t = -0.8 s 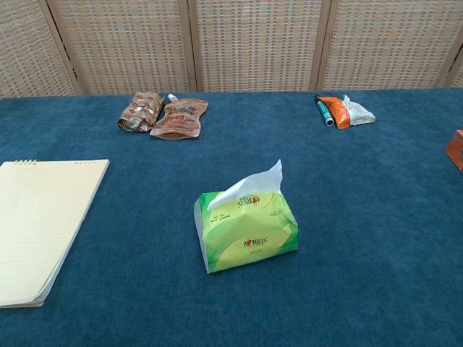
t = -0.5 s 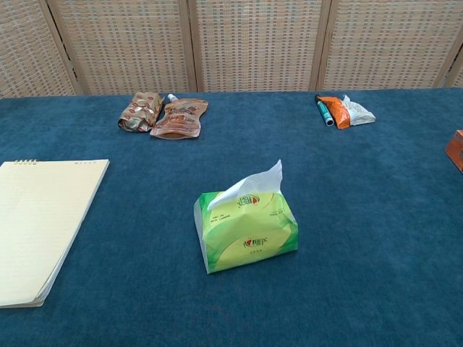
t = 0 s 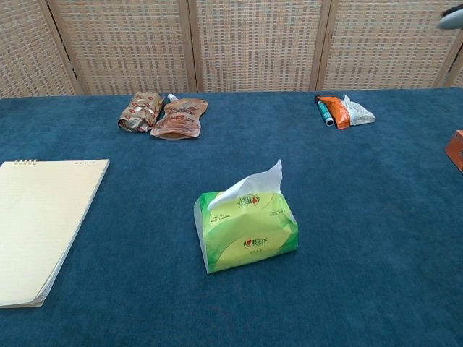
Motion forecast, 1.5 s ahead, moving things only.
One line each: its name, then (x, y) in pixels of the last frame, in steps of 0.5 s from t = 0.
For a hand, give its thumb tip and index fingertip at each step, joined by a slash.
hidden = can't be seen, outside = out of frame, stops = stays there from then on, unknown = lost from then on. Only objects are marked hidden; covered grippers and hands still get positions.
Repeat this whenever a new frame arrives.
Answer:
white tissue: (252, 184) (252, 184) (252, 184) (252, 171)
five-fingered robot hand: (462, 83)/(438, 26) (326, 198)/(270, 138) (259, 187)/(242, 179) (247, 135)/(238, 144)

